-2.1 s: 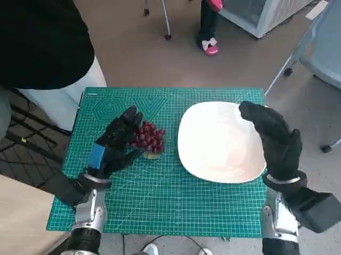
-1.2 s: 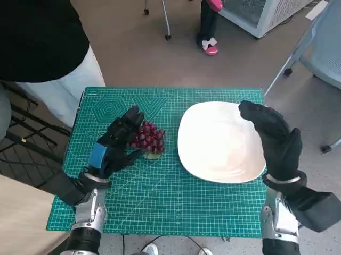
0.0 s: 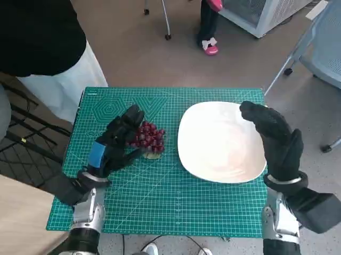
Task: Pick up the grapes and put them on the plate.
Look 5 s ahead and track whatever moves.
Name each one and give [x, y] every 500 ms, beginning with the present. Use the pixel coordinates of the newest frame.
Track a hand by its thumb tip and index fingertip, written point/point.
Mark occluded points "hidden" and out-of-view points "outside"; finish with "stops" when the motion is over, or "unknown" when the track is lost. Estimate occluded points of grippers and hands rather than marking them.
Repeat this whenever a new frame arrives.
left black-gloved robot hand: [144, 149]/[136, 106] [142, 154]/[137, 103] [138, 162]/[139, 108] [144, 164]/[146, 113] [149, 155]/[151, 112] [149, 151]/[154, 113] [149, 149]/[155, 115] [149, 147]/[157, 118] [148, 145]/[156, 122] [148, 143]/[156, 125] [148, 141]/[156, 126]

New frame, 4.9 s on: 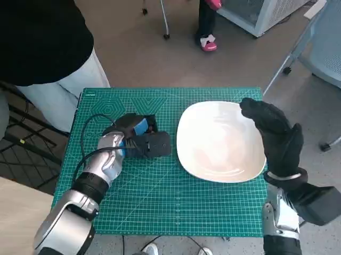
bunch of red grapes: hidden [145, 131] [151, 116] [154, 118] [170, 118] [203, 119] [214, 123] [221, 126] [220, 130] [218, 146] [217, 146]
left black-gloved robot hand: [148, 142]/[155, 128] [151, 137]/[161, 118] [153, 127]/[170, 101] [156, 129]/[173, 102] [174, 129]/[188, 104] [209, 130]/[222, 108] [220, 133]/[234, 116] [229, 135]/[243, 122] [229, 135]/[242, 118] [229, 139]/[240, 109] [218, 139]/[238, 96]
right black-gloved robot hand: [298, 125]/[243, 100] [298, 123]/[243, 98] [297, 121]/[242, 96] [297, 122]/[242, 97] [302, 124]/[246, 97] [316, 132]/[259, 102] [326, 138]/[269, 105] [333, 143]/[277, 107] [330, 143]/[275, 108] [325, 141]/[271, 108] [319, 138]/[265, 106]

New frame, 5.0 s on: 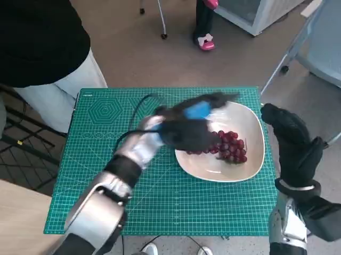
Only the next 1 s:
left black-gloved robot hand: [218, 139]/[238, 96] [186, 117]/[180, 74] [151, 125]/[142, 84]
right black-gloved robot hand: [319, 138]/[265, 106] [314, 138]/[261, 107] [307, 136]/[254, 107]

